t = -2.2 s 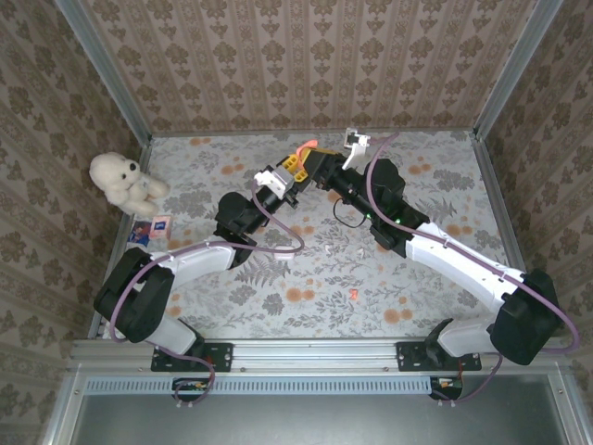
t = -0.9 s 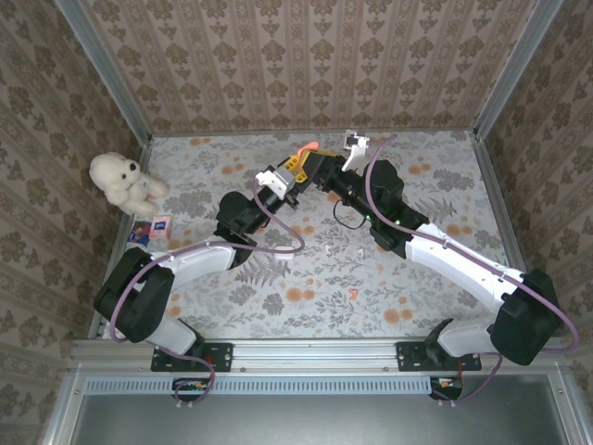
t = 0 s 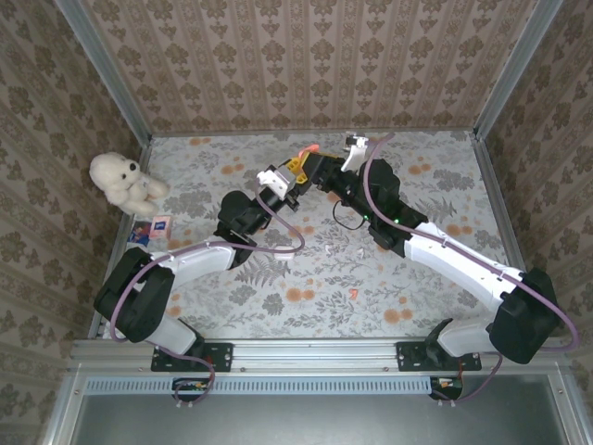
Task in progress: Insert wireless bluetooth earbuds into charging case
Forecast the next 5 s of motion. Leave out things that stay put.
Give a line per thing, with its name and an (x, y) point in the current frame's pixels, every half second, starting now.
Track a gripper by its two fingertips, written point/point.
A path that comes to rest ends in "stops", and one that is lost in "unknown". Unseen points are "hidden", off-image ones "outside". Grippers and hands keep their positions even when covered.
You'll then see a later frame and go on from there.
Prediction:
orange charging case: (309, 158) (309, 159) (309, 161) (310, 163) (306, 165) (294, 163) (293, 161) (290, 162) (287, 164) stops
robot's left gripper: (308, 160)/(313, 165) (306, 163)/(311, 167) (306, 165)/(311, 169) (308, 168)/(313, 172) (303, 166)/(308, 171) (293, 166)/(297, 171) (294, 167)/(297, 173) (285, 168)/(289, 173) stops
robot's right gripper: (304, 155)/(313, 156) (302, 155)/(310, 157) (303, 154)/(313, 159) (304, 154)/(317, 161) (327, 157)/(344, 165) (366, 201)/(385, 211) (367, 214)/(386, 223) (348, 247)/(369, 251) (343, 281)/(361, 283) (344, 284)/(360, 287) (347, 286)/(363, 290)

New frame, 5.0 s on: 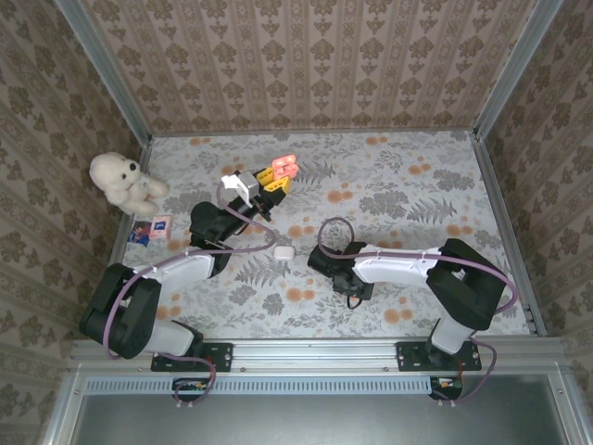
orange charging case: (284, 167) (285, 167) (285, 167) (286, 168) (288, 169) (291, 166) (299, 168) (299, 166) (293, 163) (289, 161) (284, 158)
orange earbud: (291, 169) (292, 169) (292, 169) (293, 170) (295, 171) (298, 168) (306, 170) (305, 168) (299, 165) (295, 162) (291, 160)
robot's left gripper: (283, 170)/(287, 175) (283, 170)/(287, 175) (283, 170)/(288, 175) (284, 171)/(288, 175) (286, 171)/(290, 176) (289, 169)/(293, 174) (302, 173)/(305, 178) (296, 166)/(300, 171) (290, 165)/(295, 169) (285, 162)/(290, 166) (282, 161)/(287, 165)
robot's right gripper: (347, 286)/(363, 290) (349, 289)/(363, 292) (348, 289)/(360, 292) (350, 289)/(360, 292) (351, 284)/(361, 287) (356, 227)/(366, 231) (341, 163)/(352, 163) (351, 180)/(365, 183) (336, 185)/(351, 191) (323, 185)/(337, 191) (314, 191)/(329, 197)

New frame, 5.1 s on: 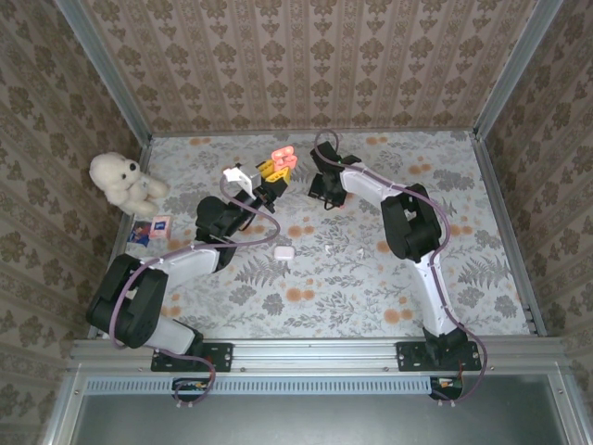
orange earbud: (339, 204) hidden hidden hidden (346, 210) (344, 212) (344, 214) (347, 213) (347, 213) hidden hidden
robot's right gripper: (316, 195)/(330, 200) (324, 204)/(337, 209) (331, 196)/(347, 207) (326, 189)/(342, 199) (324, 195)/(341, 201) (323, 202)/(340, 208) (322, 208)/(339, 212) (322, 190)/(339, 194) (324, 203)/(342, 207) (333, 208)/(349, 212) (340, 206)/(356, 212)

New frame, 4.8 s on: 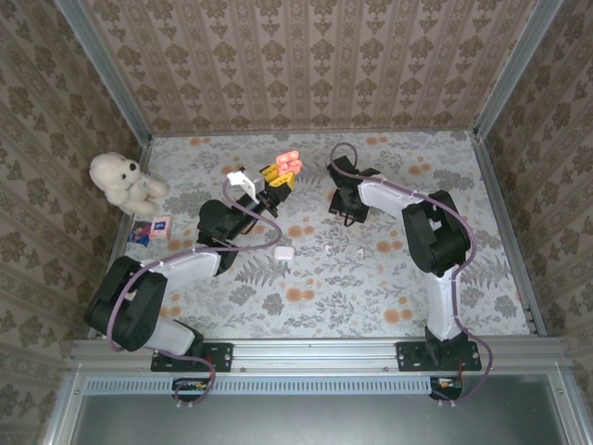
orange earbud: hidden (345, 214) (345, 215) (345, 217) hidden hidden hidden (348, 240) (345, 238) stops
robot's right gripper: (339, 210)/(355, 215) (338, 206)/(355, 210) (334, 207)/(350, 207) (335, 212)/(350, 212) (338, 214)/(347, 214) (342, 215)/(346, 215) (350, 222)/(352, 222) (338, 235)/(344, 234) (337, 229)/(354, 228) (339, 224)/(356, 222) (344, 225)/(361, 224)

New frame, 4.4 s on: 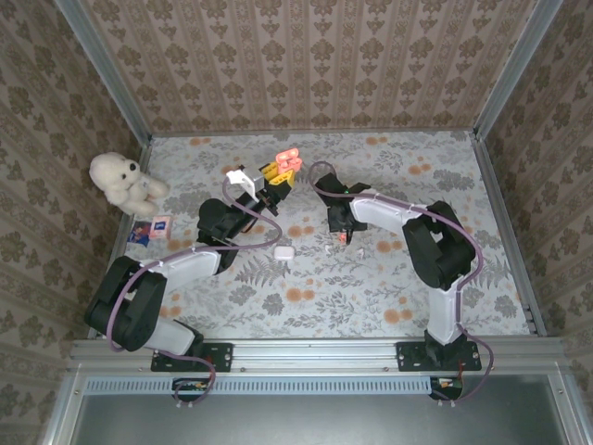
robot's right gripper: (339, 225)/(356, 223) (344, 225)/(361, 224) (349, 229)/(365, 229) (350, 237)/(365, 236) (349, 247)/(365, 246) (331, 242)/(347, 237) (333, 247)/(346, 240) (333, 248)/(345, 241) (335, 245)/(347, 238) (333, 240)/(346, 233) (335, 244)/(347, 238)

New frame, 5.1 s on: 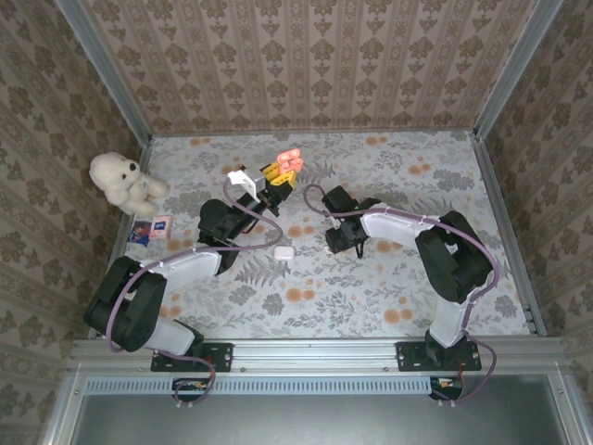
robot's right gripper: (335, 245)/(348, 239) (335, 247)/(347, 241) (335, 247)/(345, 242) (336, 247)/(345, 242) (337, 247)/(344, 243) (345, 242)/(353, 239) (353, 237)/(363, 235) (354, 238)/(366, 237) (353, 238)/(365, 237) (354, 238)/(362, 237) (354, 234)/(361, 233)

